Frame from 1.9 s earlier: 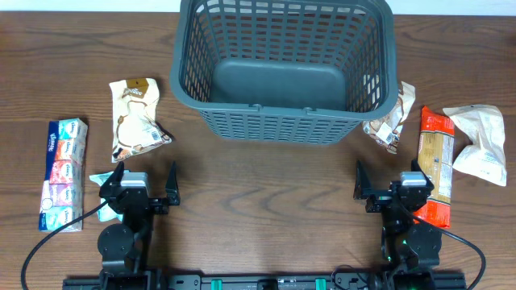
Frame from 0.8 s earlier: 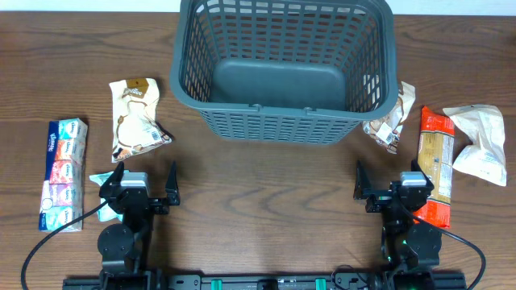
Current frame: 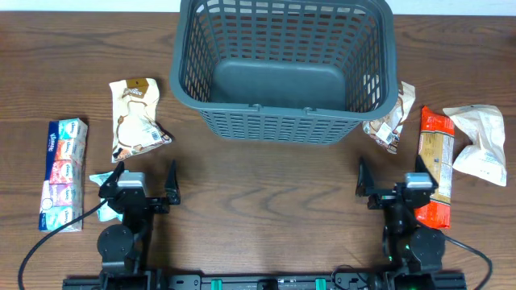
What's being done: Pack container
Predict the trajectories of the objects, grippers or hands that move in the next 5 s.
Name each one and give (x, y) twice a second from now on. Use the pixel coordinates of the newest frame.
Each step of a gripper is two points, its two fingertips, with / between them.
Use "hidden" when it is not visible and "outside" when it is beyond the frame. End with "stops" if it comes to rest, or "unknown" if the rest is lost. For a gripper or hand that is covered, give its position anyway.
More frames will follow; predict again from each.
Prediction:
grey plastic basket: (283, 68) (283, 68) (283, 68) (283, 68) (283, 68) (283, 68) (283, 68) (280, 68) (276, 67) (270, 67) (269, 67)
left gripper: (122, 161)/(174, 160) (109, 143)/(160, 139) (155, 97)/(160, 129) (156, 102)/(161, 135) (155, 104)/(160, 136) stops
right gripper: (362, 158)/(418, 155) (389, 139)/(446, 148) (415, 98)/(416, 68) (450, 58)/(456, 32) (431, 55)/(437, 27) (415, 52)/(419, 24) (404, 49)/(404, 24) (394, 48)/(393, 24) (391, 46)/(387, 25) (386, 41)/(382, 26) (386, 60)/(398, 32)

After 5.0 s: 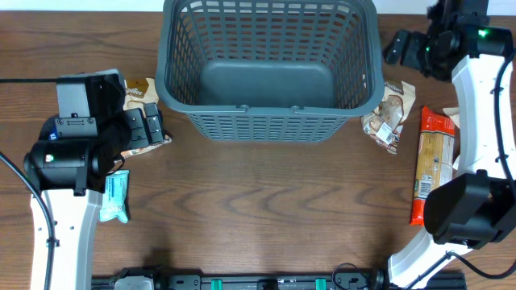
beige and brown snack pouch: (389, 116) (389, 116) (389, 116) (391, 114) (394, 108) (385, 96) (325, 59) (274, 35) (262, 67) (254, 87) (254, 89)
right gripper: (386, 60)/(398, 32) (385, 83)/(397, 63) (378, 108)/(398, 107) (379, 116)/(395, 121) (383, 110)/(395, 115) (377, 98)/(388, 101) (336, 62)/(340, 56) (299, 40)/(299, 28) (279, 74)/(283, 64) (291, 74)/(288, 60) (391, 87)/(392, 57)

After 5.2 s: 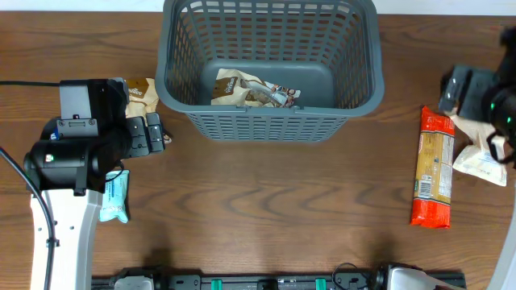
red-ended spaghetti pack: (434, 167) (434, 167) (434, 167) (434, 167) (429, 146) (424, 125) (418, 104) (377, 45) (280, 39) (273, 80) (272, 84)
right gripper: (443, 108)/(451, 71) (431, 150)/(447, 116) (425, 151)/(450, 137) (419, 153)/(453, 159) (417, 135)/(445, 140) (414, 117)/(437, 121) (411, 98)/(429, 102) (377, 58)/(369, 35) (276, 42)/(278, 23) (269, 84)/(278, 66) (333, 68)/(339, 41)

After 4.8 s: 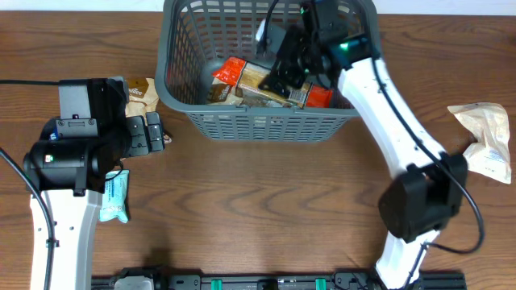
plain cream pouch: (485, 142) (485, 142) (485, 142) (485, 142) (485, 142) (476, 139) (470, 137) (457, 97) (388, 42) (302, 32) (270, 60)
right gripper: (264, 87)/(276, 64) (436, 39)/(434, 6) (447, 66)/(457, 47) (458, 93)/(480, 87) (463, 119)/(497, 124) (458, 129)/(484, 134) (460, 128)/(476, 132) (448, 94)/(463, 97) (392, 49)/(399, 41) (305, 38)/(308, 22) (269, 66)/(273, 44)

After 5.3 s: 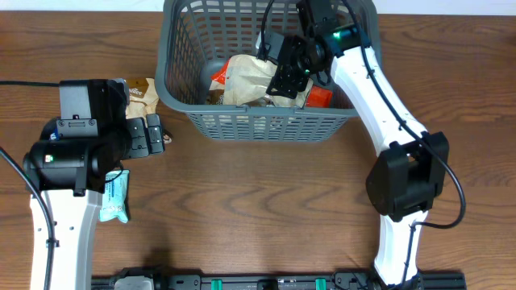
beige and brown snack pouch: (138, 119) (138, 119) (138, 119) (138, 119) (138, 119) (137, 119) (135, 119) (135, 124) (141, 100) (152, 56) (168, 25)
left gripper: (156, 117)/(160, 149) (143, 102)/(149, 136) (99, 39)/(110, 75) (124, 59)/(132, 84) (128, 101)/(153, 107) (132, 118)/(156, 116) (135, 118)/(150, 118) (135, 122)/(149, 121) (142, 101)/(153, 103) (154, 64)/(160, 71) (168, 37)/(173, 45)
right gripper: (270, 91)/(274, 64) (340, 45)/(329, 25) (428, 54)/(424, 21) (415, 59)/(413, 25) (407, 61)/(405, 28) (404, 63)/(402, 30) stops

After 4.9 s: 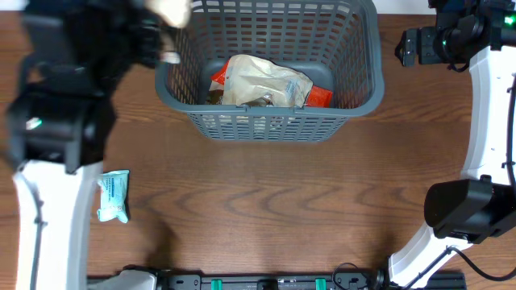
beige and brown snack pouch: (161, 20) (196, 44) (231, 68) (259, 87) stops
left gripper: (163, 34)/(166, 45) (190, 48)/(202, 43) (217, 63)/(239, 41) (230, 82)/(258, 52) (188, 121)/(207, 116) (146, 159)/(156, 180) (130, 158)/(135, 185) (120, 161)/(133, 178) (104, 180)/(139, 176) (105, 180)/(137, 176) (113, 179)/(130, 176)

